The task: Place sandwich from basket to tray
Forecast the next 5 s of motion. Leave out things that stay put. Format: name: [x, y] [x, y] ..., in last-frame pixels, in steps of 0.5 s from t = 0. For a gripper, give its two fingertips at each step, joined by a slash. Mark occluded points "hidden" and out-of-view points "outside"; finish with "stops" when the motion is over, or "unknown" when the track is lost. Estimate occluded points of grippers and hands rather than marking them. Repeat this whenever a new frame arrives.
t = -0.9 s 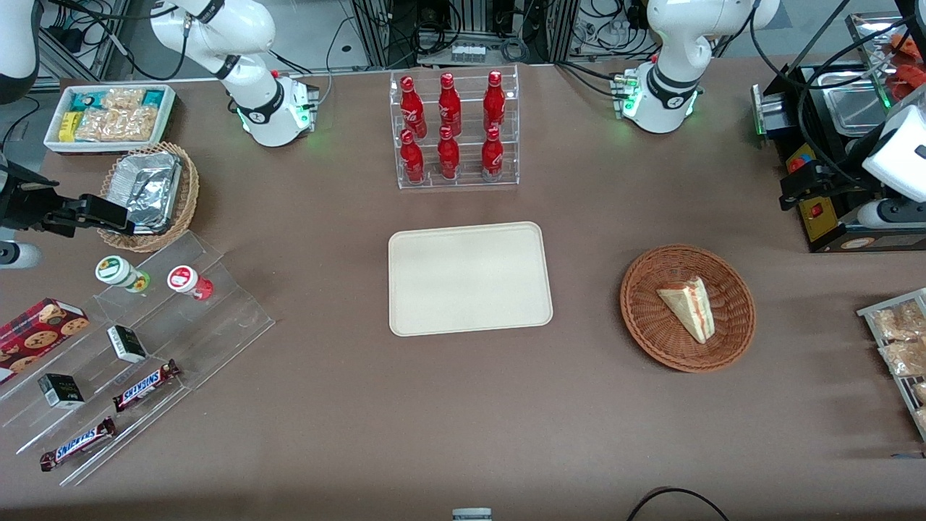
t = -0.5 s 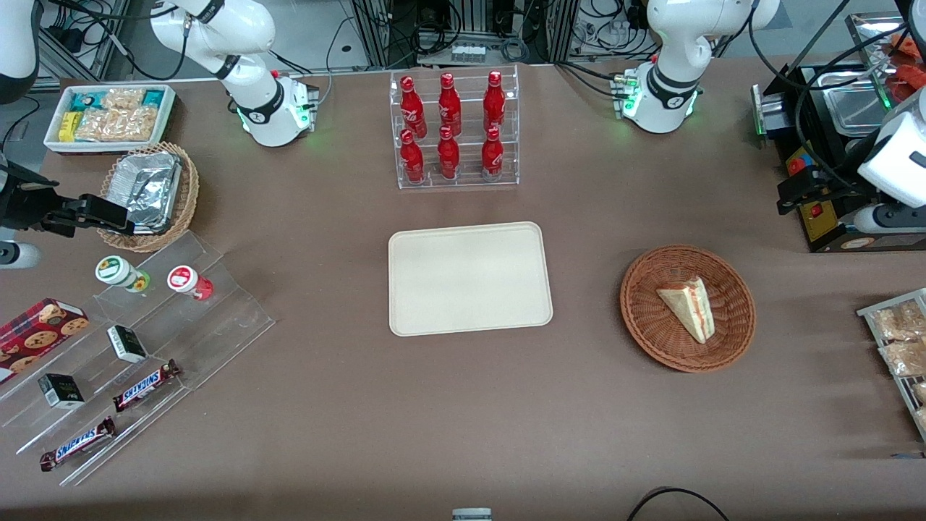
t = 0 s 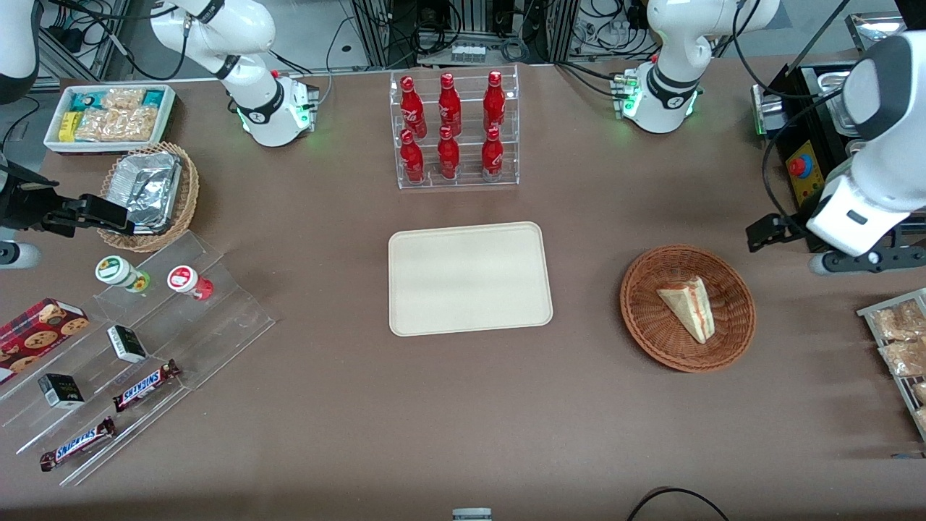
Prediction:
wedge sandwich: [689, 307] [689, 307] [689, 307] [689, 307] [689, 308] [689, 309] [689, 310] [649, 308] [567, 300] [486, 293] [466, 279]
gripper: [753, 248]/[806, 243] [726, 277]/[769, 263] [699, 299]/[734, 279] [686, 310]/[719, 291] [677, 308]/[709, 290] [682, 303]/[697, 295] [695, 302]/[701, 298] [655, 293]/[661, 290] [538, 278]/[545, 277] [480, 272]/[487, 272] [463, 262]/[469, 262]

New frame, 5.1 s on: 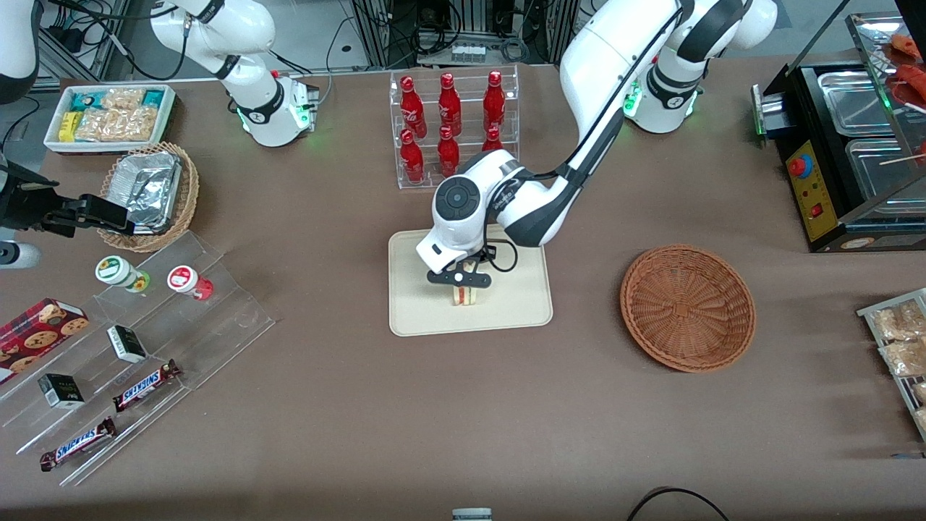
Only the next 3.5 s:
gripper: [463, 262]/[469, 262] [462, 263]/[475, 263] [448, 263]/[487, 261] [496, 248]/[543, 240] [605, 236]/[659, 225] [682, 226]/[739, 221] [730, 214]/[788, 212] [749, 213]/[807, 210]

